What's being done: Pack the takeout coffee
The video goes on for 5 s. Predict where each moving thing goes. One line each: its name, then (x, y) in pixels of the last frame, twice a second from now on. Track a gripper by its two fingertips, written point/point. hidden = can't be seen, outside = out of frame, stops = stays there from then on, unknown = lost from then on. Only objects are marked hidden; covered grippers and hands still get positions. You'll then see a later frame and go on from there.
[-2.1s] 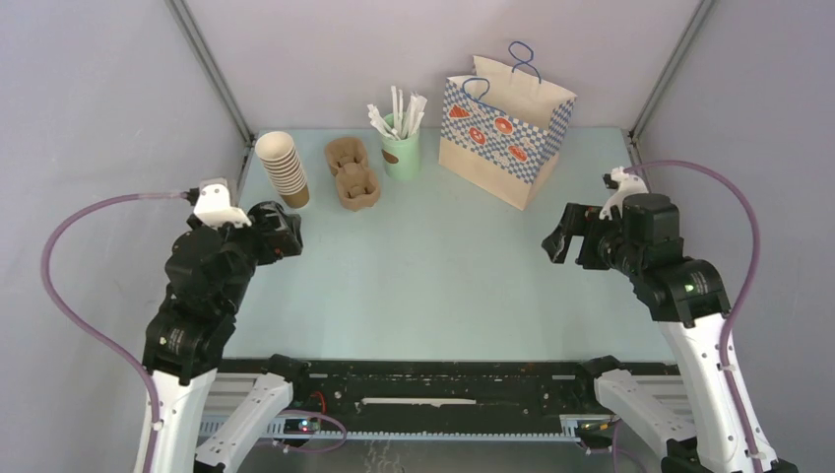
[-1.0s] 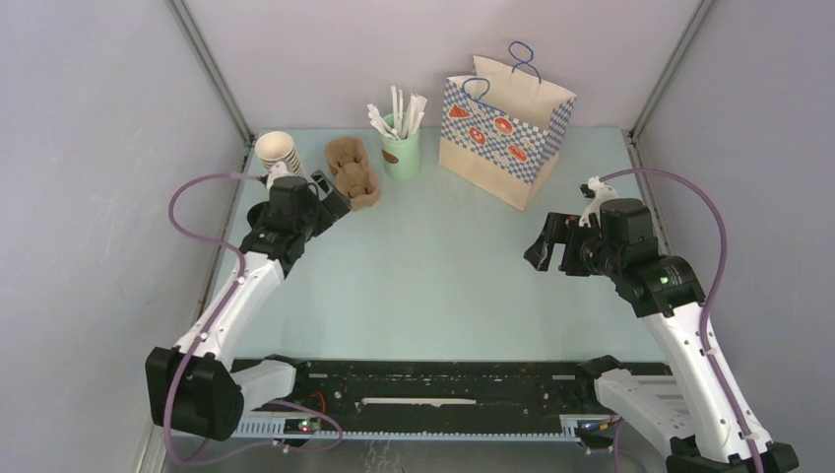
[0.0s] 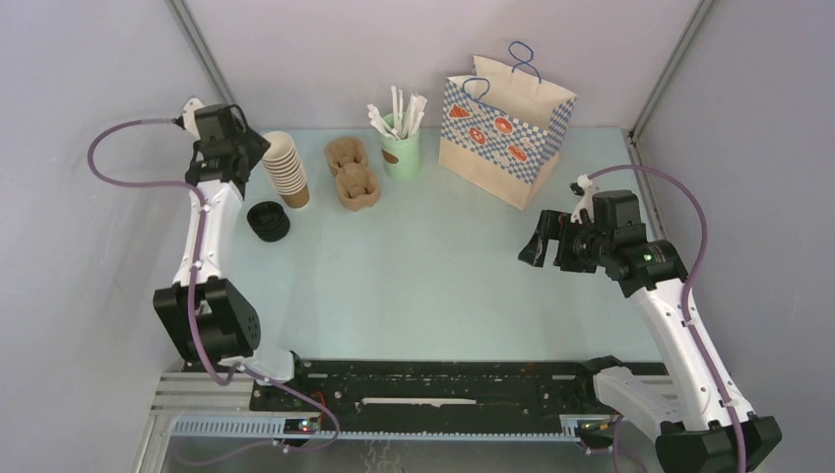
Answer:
brown paper cup: (278, 152) (278, 152) (277, 150) (277, 149) (275, 144) (264, 125) (372, 187) (449, 257) (452, 272) stops
robot's left gripper: (248, 158)/(261, 142) (254, 148)/(262, 140) (258, 153)/(263, 148) (259, 154)/(260, 154) (257, 149)/(257, 149) (241, 126)/(241, 126) (385, 193)/(385, 193) (437, 247)/(437, 247) (437, 256)/(438, 256) (347, 229)/(371, 224) (238, 242)/(256, 221)

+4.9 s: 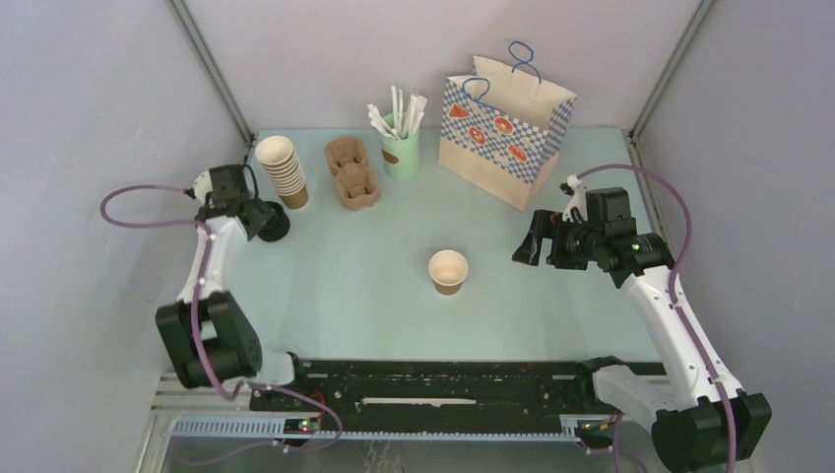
black cup lid: (267, 218) (267, 218) (267, 218) (267, 218) (267, 218) (267, 218) (267, 218) (267, 218) (263, 211) (257, 202) (317, 183)
robot's left gripper: (241, 242)/(261, 220) (238, 232)/(251, 218) (247, 230)/(254, 222) (249, 224)/(251, 222) (244, 225)/(254, 215) (249, 227)/(254, 221) (249, 226)/(254, 221) (250, 226)/(254, 222) (251, 226)/(253, 224) (244, 217)/(245, 215) (297, 199)/(298, 198)

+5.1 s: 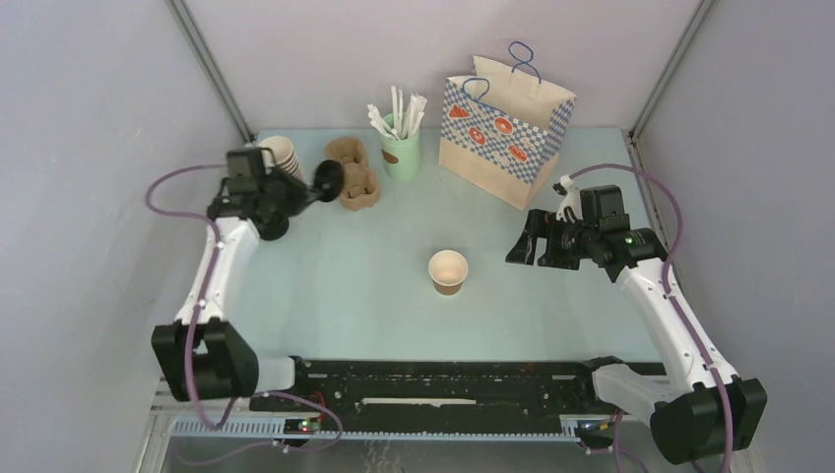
black cup lid: (327, 180) (453, 184) (459, 211) (457, 218) (456, 220) (455, 221) (454, 222) (457, 235) (459, 247) (450, 265) (453, 268)
robot's left gripper: (319, 195)/(320, 193) (448, 193)/(448, 192) (454, 220)/(454, 219) (458, 229)/(458, 228) (458, 230)/(458, 229) (458, 231)/(458, 230) (456, 232)/(456, 232) (429, 248)/(435, 232) (362, 286)/(384, 267) (358, 290)/(382, 272) (357, 291)/(382, 273)
robot's right gripper: (508, 258)/(537, 262) (477, 243)/(494, 245) (466, 227)/(472, 228) (457, 219)/(464, 223) (455, 218)/(462, 223) (458, 220)/(463, 225) (457, 220)/(463, 224) (457, 222)/(466, 227) (451, 246)/(478, 244) (440, 266)/(467, 252) (442, 270)/(468, 255)

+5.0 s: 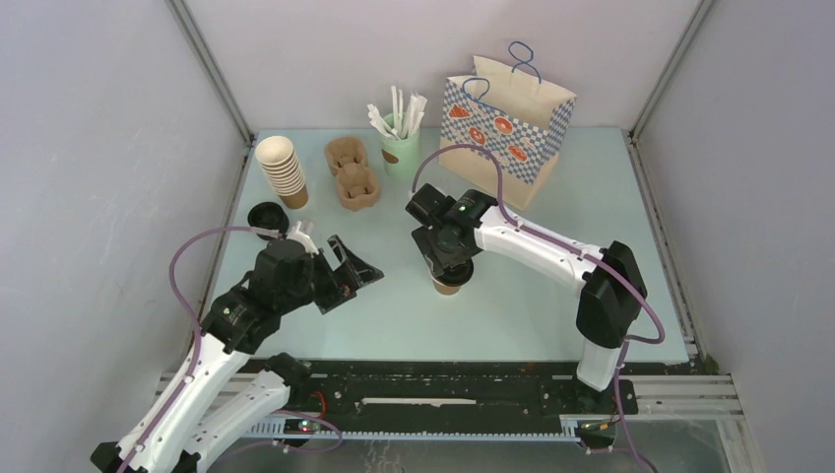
robot's left gripper: (357, 291)/(382, 274) (357, 289)/(382, 271) (358, 289)/(383, 272) (360, 289)/(386, 272) (403, 269)/(424, 255) (419, 277)/(439, 265) (424, 275)/(440, 266) (429, 272)/(440, 264) stops
robot's right gripper: (442, 270)/(468, 256) (438, 270)/(464, 256) (437, 270)/(462, 256) (433, 271)/(465, 252) (467, 245)/(494, 246) (456, 249)/(471, 258) (454, 253)/(467, 261) (458, 262)/(467, 271) (454, 262)/(467, 275) (454, 272)/(467, 284) (456, 269)/(469, 282)

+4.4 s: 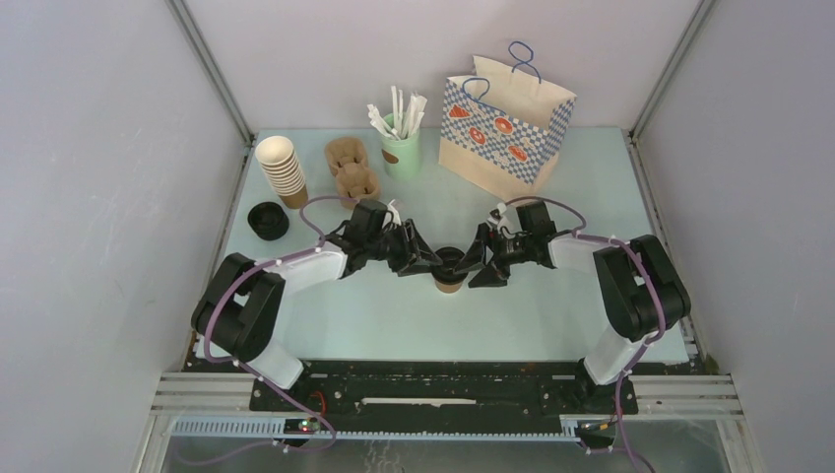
brown paper cup: (449, 270) (449, 270) (450, 270) (450, 271) (450, 272) (447, 272) (454, 272) (447, 270) (446, 269) (443, 268) (357, 238)
black cup lid: (449, 265) (449, 265) (450, 265) (451, 266) (451, 268) (447, 268) (455, 268) (448, 264) (446, 264) (443, 263) (356, 233)
robot's left gripper: (430, 271)/(440, 265) (432, 272)/(441, 266) (431, 270)/(441, 265) (431, 272)/(441, 266) (432, 271)/(442, 265) (426, 272)/(442, 265) (396, 259)/(431, 257) (430, 256)/(465, 269) (436, 253)/(468, 267) (433, 255)/(459, 268) (333, 228)/(361, 228)
robot's right gripper: (454, 271)/(468, 284) (455, 272)/(466, 283) (457, 245)/(470, 258) (458, 258)/(467, 270) (460, 260)/(475, 275) (457, 268)/(471, 283) (495, 246)/(514, 259) (508, 269)/(533, 279) stops

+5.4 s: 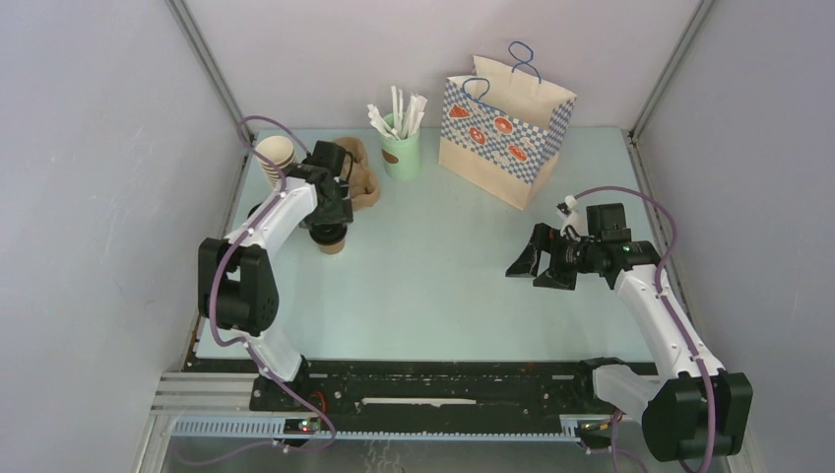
brown paper cup: (329, 233) (322, 235) (310, 239) stops
black cup lid: (327, 227) (321, 230) (309, 235) stops
robot's left gripper: (314, 227)/(342, 224) (307, 230)/(335, 226) (289, 236)/(323, 230) (295, 204)/(327, 193) (330, 189)/(346, 177) (331, 188)/(344, 177) (340, 194)/(349, 187) (340, 201)/(348, 194) stops

